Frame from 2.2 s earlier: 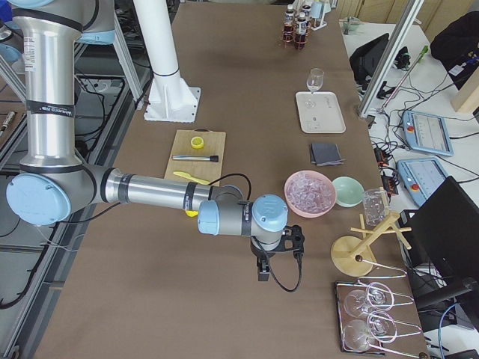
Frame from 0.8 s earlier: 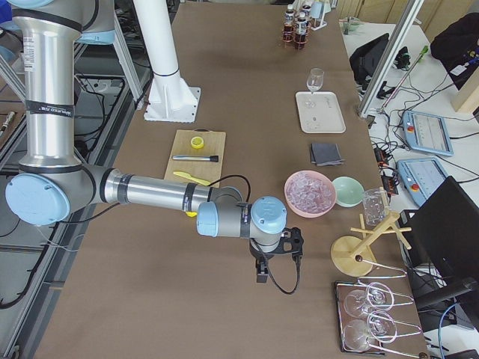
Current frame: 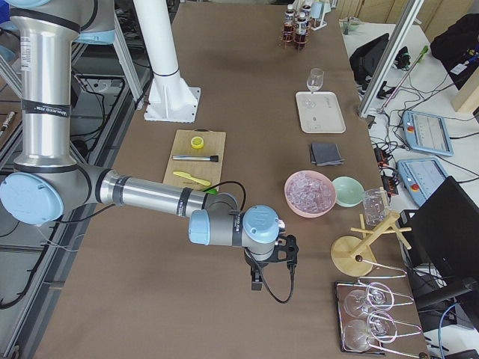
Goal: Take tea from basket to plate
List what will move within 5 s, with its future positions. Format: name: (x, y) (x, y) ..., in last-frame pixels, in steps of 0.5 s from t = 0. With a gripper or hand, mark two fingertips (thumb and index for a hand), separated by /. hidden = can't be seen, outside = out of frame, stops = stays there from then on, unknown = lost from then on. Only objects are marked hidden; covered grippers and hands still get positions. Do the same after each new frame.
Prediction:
copper wire basket: (295, 27) (295, 27) (295, 27) (295, 27) (295, 27) (295, 27) (295, 27) (295, 27) (289, 25) (280, 23) (269, 29)
tea bottle with white cap: (301, 31) (301, 31) (301, 31) (301, 31) (301, 31) (301, 31) (301, 31) (301, 31) (295, 30) (286, 28) (277, 34)
tea bottle with white cap: (288, 25) (288, 25) (288, 25) (288, 25) (288, 25) (288, 25) (288, 25) (288, 25) (282, 22) (274, 19) (262, 25)
tea bottle with white cap: (305, 20) (305, 20) (305, 20) (305, 20) (305, 20) (305, 20) (305, 20) (305, 20) (299, 18) (292, 16) (281, 22)
robot's right gripper: (257, 255)/(256, 282) (249, 252)/(246, 282) (250, 246)/(252, 275) (254, 236)/(260, 264) (255, 237)/(262, 265) (256, 231)/(263, 259) (260, 224)/(269, 251) (269, 194)/(281, 219) (289, 146)/(303, 167) (293, 115)/(309, 132) (286, 95)/(302, 109)

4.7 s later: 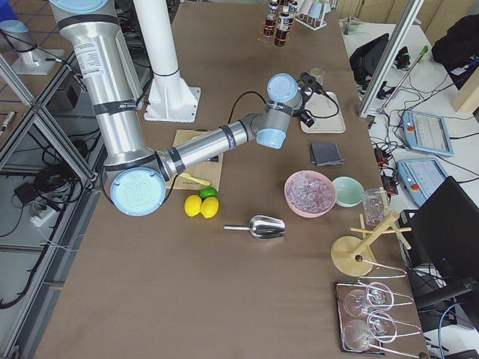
copper wire basket: (276, 22) (263, 34) (251, 47) (250, 60) (249, 72) (249, 81) (249, 84) (250, 86) (250, 88) (251, 89) (253, 91)
tea bottle with white cap: (282, 27) (272, 39) (263, 52) (262, 65) (261, 78) (259, 88) (258, 93) (259, 94) stops
tea bottle with white cap: (270, 18) (256, 30) (244, 42) (242, 56) (241, 69) (240, 78) (240, 80) (241, 83) (243, 85) stops
tea bottle with white cap: (289, 15) (275, 27) (262, 39) (260, 50) (258, 62) (258, 69) (258, 71) (259, 74) (260, 77) stops
person's hand: outside outside (472, 61)/(470, 64) (457, 68)/(455, 72) (441, 75)/(439, 80) (433, 79)/(430, 85) stops
robot's left gripper: outside outside (256, 6)/(261, 7) (245, 17)/(249, 18) (245, 32)/(250, 32) (247, 45)/(252, 45) (250, 50)/(254, 51) (251, 52)/(255, 53) (251, 53)/(256, 53) (253, 55)/(257, 56) (254, 56)/(258, 57)
robot's right gripper: (291, 107)/(307, 122) (278, 87)/(295, 100) (266, 81)/(283, 93) (268, 86)/(285, 98) (269, 91)/(286, 102) (269, 91)/(286, 102) (269, 90)/(286, 102) (268, 91)/(285, 102) (264, 93)/(282, 104) (256, 83)/(273, 93) (254, 82)/(270, 91)

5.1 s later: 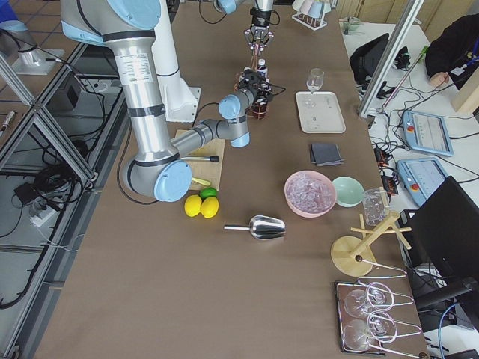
tea bottle with white cap: (260, 98) (260, 98) (260, 98) (260, 98) (260, 98) (261, 97) (261, 96) (263, 94) (264, 89) (265, 81) (269, 74)
person's hand: (433, 79)/(430, 85) (433, 80)/(431, 85) (433, 80)/(432, 86) (428, 67)/(425, 72) (417, 44)/(414, 47) (403, 32)/(400, 34) (384, 35)/(380, 37) (380, 35)/(376, 37) stops
robot's right gripper: (255, 82)/(271, 91) (255, 80)/(270, 88) (255, 77)/(271, 85) (257, 75)/(272, 84) (258, 76)/(272, 84) (259, 76)/(273, 83) (263, 77)/(271, 82) (265, 77)/(271, 80) (265, 74)/(271, 76) (261, 61)/(268, 63) (265, 52)/(271, 53)

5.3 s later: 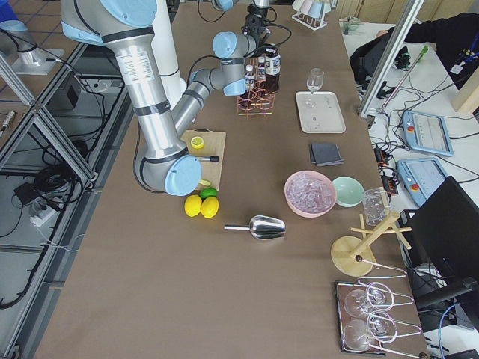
copper wire basket: (256, 90) (259, 75) (262, 61) (266, 44) (269, 26) (279, 15) (295, 10) (303, 7) (306, 10) (307, 15) (307, 20)
tea bottle with white cap: (272, 70) (284, 81) (295, 90) (307, 93) (319, 97) (328, 98) (332, 95) (326, 100) (323, 103) (321, 105) (320, 107)
tea bottle with white cap: (248, 85) (250, 70) (252, 55) (258, 38) (263, 20) (273, 9) (288, 5) (292, 6) (294, 10) (296, 15) (298, 20)
tea bottle with white cap: (260, 77) (264, 64) (269, 50) (276, 35) (283, 20) (292, 9) (306, 3) (308, 5) (311, 8) (313, 13) (315, 17)
robot's left gripper: (251, 53)/(256, 54) (252, 49)/(256, 50) (264, 17)/(268, 17) outside outside outside outside outside outside outside outside
robot's right gripper: (271, 47)/(278, 49) (287, 58)/(293, 60) (296, 67)/(303, 69) (306, 82)/(312, 84) (323, 78)/(328, 82) (336, 76)/(341, 80) (338, 76)/(342, 80) (331, 82)/(335, 87) (327, 89)/(331, 93) (325, 89)/(329, 93) (323, 86)/(329, 93)

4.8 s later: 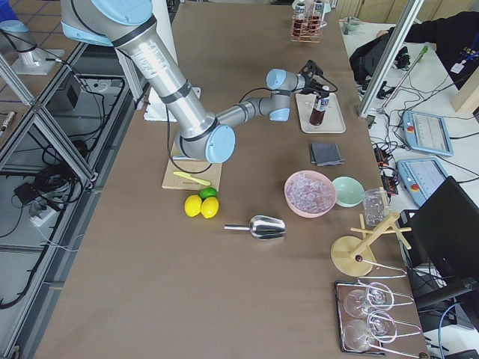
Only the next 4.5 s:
copper wire basket: (308, 18) (306, 24) (304, 30) (303, 35) stops
tea bottle with white cap: (298, 18) (298, 24) (298, 29) (299, 33) stops
tea bottle with white cap: (315, 16) (315, 21) (314, 26) (314, 30) stops
robot's right gripper: (324, 88)/(329, 93) (318, 78)/(328, 90) (307, 73)/(317, 85) (290, 95)/(300, 109) (275, 145)/(280, 162) (272, 191)/(274, 211) (265, 235)/(262, 260) (261, 242)/(255, 268) (267, 232)/(259, 257) (265, 238)/(258, 263)

